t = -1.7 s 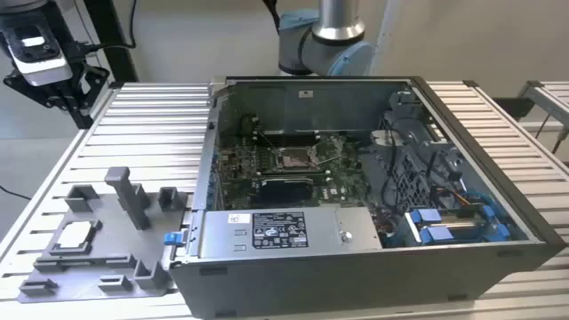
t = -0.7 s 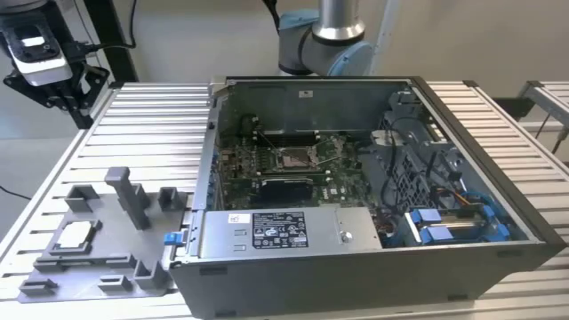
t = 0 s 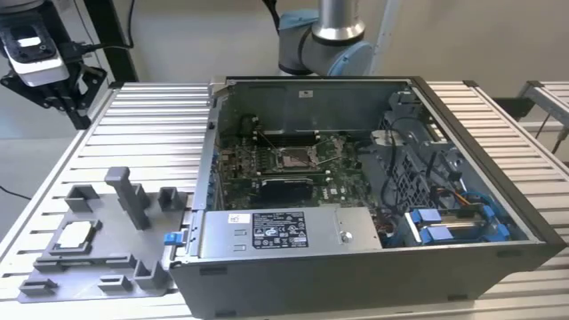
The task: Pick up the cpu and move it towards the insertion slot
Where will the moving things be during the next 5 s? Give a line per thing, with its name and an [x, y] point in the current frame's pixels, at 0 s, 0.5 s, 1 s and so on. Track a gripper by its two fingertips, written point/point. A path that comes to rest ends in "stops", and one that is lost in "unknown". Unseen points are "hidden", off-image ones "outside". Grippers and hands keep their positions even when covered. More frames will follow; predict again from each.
gripper: [90, 125]/[90, 125] [85, 128]/[85, 128] [75, 134]/[75, 134] [64, 141]/[64, 141] [52, 147]/[52, 147] [47, 150]/[47, 150] [47, 150]/[47, 150] [74, 142]/[8, 144] stops

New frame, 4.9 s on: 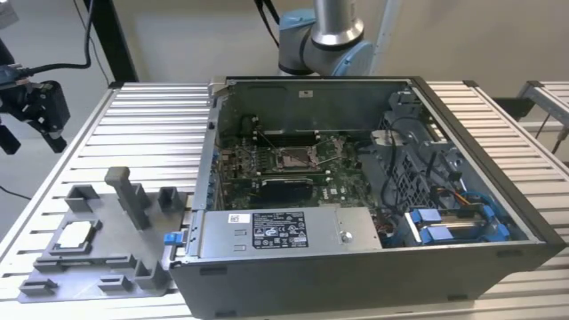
gripper: [74, 142]/[8, 144] [75, 144]/[9, 146] [77, 147]/[11, 149] [77, 147]/[12, 149] [77, 147]/[12, 150] [79, 150]/[14, 153] [80, 154]/[16, 156] [82, 157]/[19, 160] [83, 159]/[20, 162] stops

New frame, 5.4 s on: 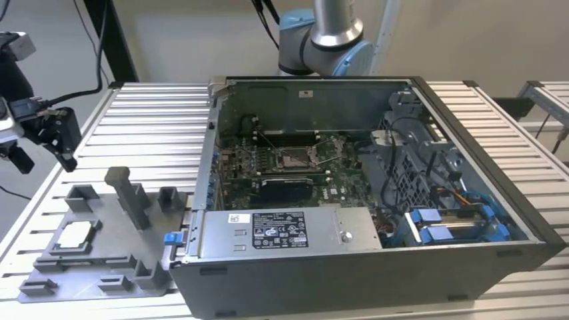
gripper: [85, 162]/[23, 165] [86, 165]/[25, 167] [89, 169]/[28, 171] [91, 173]/[32, 175] [93, 176]/[35, 179] [95, 180]/[38, 183] [97, 183]/[40, 186] [99, 185]/[42, 189] [100, 188]/[44, 191] [101, 190]/[46, 193] [100, 195]/[45, 199]

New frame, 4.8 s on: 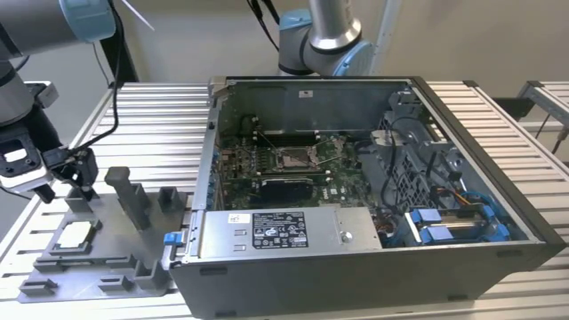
gripper: [101, 193]/[45, 196] [101, 198]/[45, 201] [102, 202]/[48, 205] [103, 207]/[48, 211] [102, 212]/[48, 216] [103, 216]/[49, 220] [104, 219]/[50, 223] [104, 222]/[51, 226] [104, 226]/[50, 230] stops

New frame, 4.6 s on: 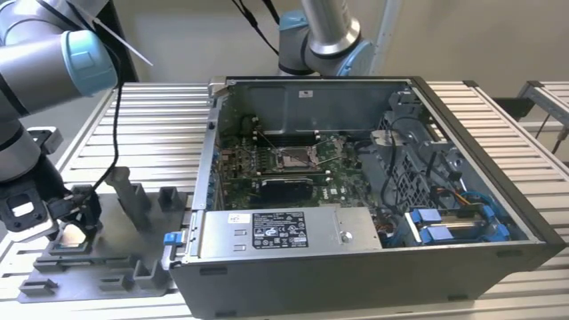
silver square CPU chip: [75, 235] [74, 234] [74, 234] [73, 234] [73, 234] [67, 228] [63, 224] [60, 222] [56, 217] [50, 211] [43, 204]
gripper: [103, 230]/[50, 233] [103, 230]/[50, 234] [80, 236]/[80, 236] [80, 236]/[80, 236] [80, 235]/[80, 235] [75, 231]/[75, 231] [70, 225]/[70, 225] [69, 224]/[69, 224] [65, 221]/[65, 221] [59, 213]/[59, 213] [51, 205]/[51, 205]

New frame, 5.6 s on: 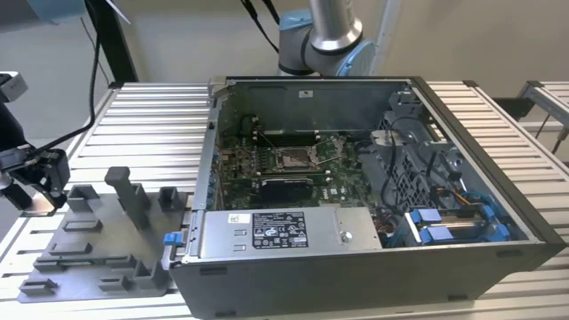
silver square CPU chip: [42, 203] [38, 200] [36, 198] [34, 196] [33, 194] [31, 193] [28, 189] [24, 186] [22, 184] [20, 182] [18, 180]
gripper: [50, 204]/[50, 204] [49, 202]/[49, 202] [45, 198]/[45, 198] [44, 196]/[44, 196] [42, 195]/[42, 195] [41, 193]/[41, 193] [39, 190]/[39, 190] [35, 186]/[35, 186] [33, 184]/[33, 184] stops

